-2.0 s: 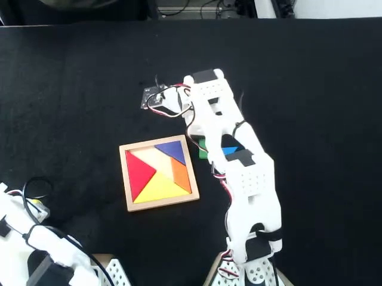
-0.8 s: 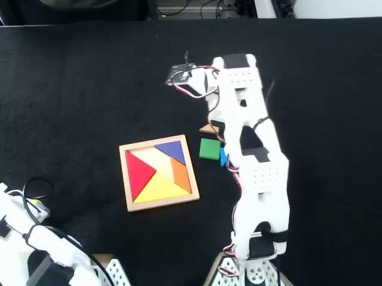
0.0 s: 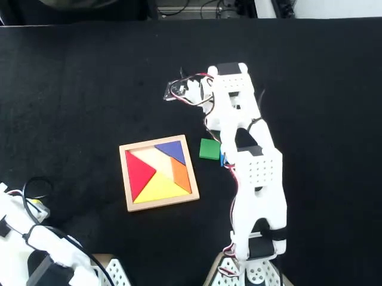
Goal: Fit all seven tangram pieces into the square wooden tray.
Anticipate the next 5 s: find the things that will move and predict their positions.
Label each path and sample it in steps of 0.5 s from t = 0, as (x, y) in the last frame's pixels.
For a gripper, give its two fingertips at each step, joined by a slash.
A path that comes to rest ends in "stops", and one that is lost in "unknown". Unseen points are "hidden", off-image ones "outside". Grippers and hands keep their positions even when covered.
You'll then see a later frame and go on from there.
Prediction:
small tan triangle: hidden (230, 132) (230, 132) hidden hidden hidden hidden hidden hidden (229, 113) (211, 128)
right gripper: (216, 135)/(222, 122) (220, 126)/(227, 113) (236, 122)/(244, 110) (232, 126)/(240, 114) (227, 131)/(236, 118) (225, 134)/(234, 121) (225, 137)/(235, 124) (229, 138)/(239, 126) (230, 137)/(239, 127) (224, 117)/(236, 111) (204, 128)/(216, 124)

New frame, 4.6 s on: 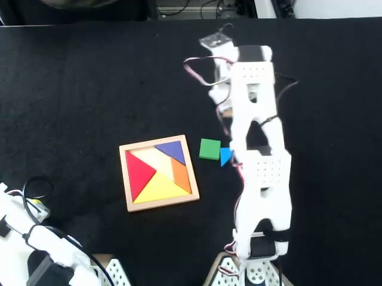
small tan triangle: (229, 113) (206, 132) (183, 152) (167, 166) (163, 169) (163, 169) (164, 169) (160, 169) (165, 170) stops
right gripper: (223, 113)/(235, 108) (199, 132)/(212, 128) (175, 150)/(188, 148) (159, 163)/(172, 162) (154, 167)/(167, 165) (154, 168)/(167, 166) (155, 167)/(168, 165) (151, 170)/(165, 167) (149, 167)/(164, 163) (143, 158)/(158, 154) (147, 161)/(161, 156)

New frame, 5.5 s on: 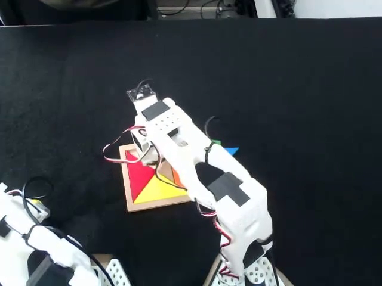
right gripper: (150, 163)/(164, 159) (145, 170)/(159, 165) (147, 168)/(160, 162) (153, 154)/(167, 150) (170, 139)/(183, 133) (222, 139)/(234, 129) (214, 158)/(221, 142) (209, 160)/(214, 142) (205, 157)/(210, 139) (184, 153)/(192, 138) (155, 152)/(169, 140)

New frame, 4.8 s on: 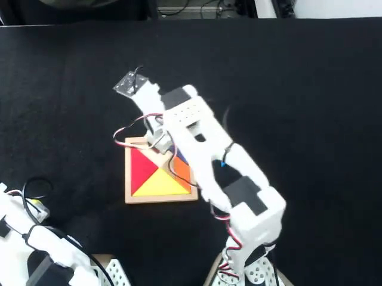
green square: hidden (161, 150) (156, 159) (157, 158) (160, 157) stops
right gripper: (156, 150)/(169, 138) (154, 155)/(168, 143) (150, 164)/(163, 152) (151, 164)/(164, 152) (154, 163)/(167, 150) (154, 163)/(167, 150) (152, 164)/(166, 150) (149, 162)/(163, 148) (144, 157)/(158, 144) (142, 155)/(156, 142) (138, 147)/(153, 134)

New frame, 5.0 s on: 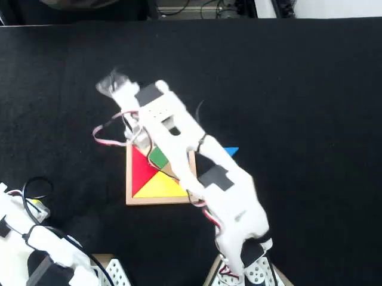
small blue triangle: (227, 154) (227, 154) (227, 154) (227, 154) (221, 152) (219, 151) (219, 151) hidden hidden (220, 130) (220, 130)
left gripper: (37, 201)/(32, 204) (69, 179)/(53, 188) (138, 130)/(116, 131) (190, 120)/(154, 131) (194, 135)/(160, 142) (187, 139)/(161, 141) (209, 168)/(195, 147) (232, 162)/(218, 145) (228, 143)/(216, 129) (218, 142)/(212, 125) (220, 141)/(212, 124)
right gripper: (138, 147)/(153, 134) (220, 107)/(240, 102) (251, 161)/(269, 158) (239, 160)/(254, 155) (228, 147)/(242, 141) (233, 137)/(248, 133) (268, 157)/(284, 158) (286, 162)/(301, 166) (285, 162)/(300, 165) stops

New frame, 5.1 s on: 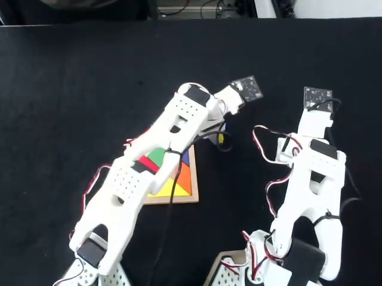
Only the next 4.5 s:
left gripper: (221, 141)/(213, 124) (226, 141)/(214, 125) (228, 138)/(216, 125) (226, 138)/(217, 125) (227, 135)/(219, 125) (216, 134)/(209, 124) (172, 144)/(169, 133) (138, 153)/(137, 140) (142, 155)/(141, 142) (145, 155)/(144, 142)
right gripper: (282, 162)/(297, 165) (282, 162)/(297, 165) (279, 163)/(294, 165) (279, 163)/(294, 165) (282, 162)/(297, 165) (290, 162)/(305, 167) (290, 163)/(304, 168) (287, 164)/(302, 169) (280, 165)/(297, 169) (277, 165)/(295, 169)

